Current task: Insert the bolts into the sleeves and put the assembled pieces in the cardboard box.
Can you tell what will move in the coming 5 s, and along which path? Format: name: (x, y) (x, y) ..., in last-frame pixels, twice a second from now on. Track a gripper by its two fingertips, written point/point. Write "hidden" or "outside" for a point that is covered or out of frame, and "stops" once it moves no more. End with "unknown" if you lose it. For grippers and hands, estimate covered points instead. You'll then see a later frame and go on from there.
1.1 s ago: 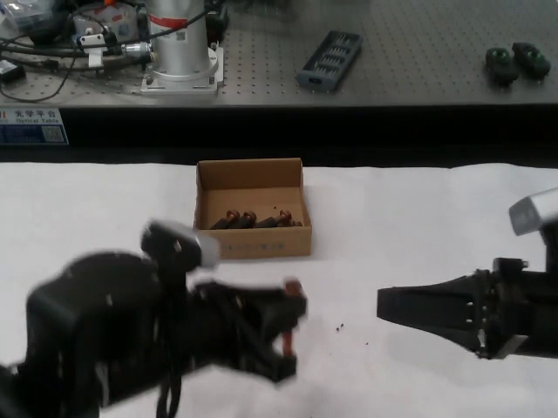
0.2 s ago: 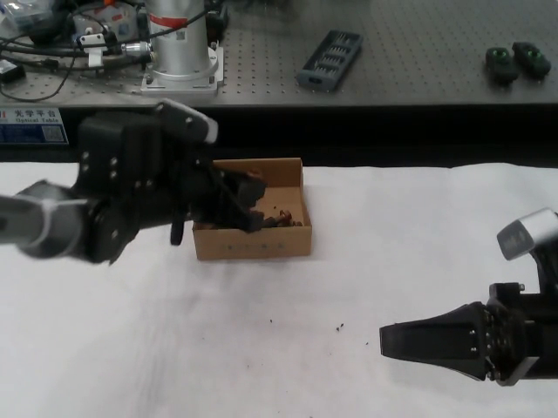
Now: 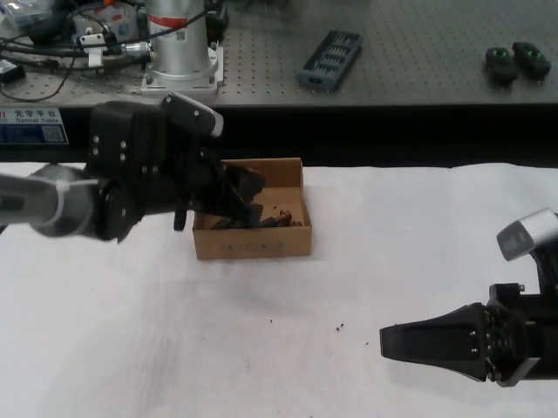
robot's left gripper: (253, 184)/(262, 189) (225, 176)/(242, 191) (228, 150)/(244, 158) (121, 22)/(146, 29) (60, 127)/(90, 131) (50, 211)/(83, 215) (68, 326)/(99, 331) (76, 361)/(86, 362) (96, 357)/(105, 359) stops
robot's right gripper: (387, 340)/(386, 341) (387, 341)/(386, 342) (389, 315)/(387, 315) (450, 111)/(450, 112) outside outside outside outside outside stops

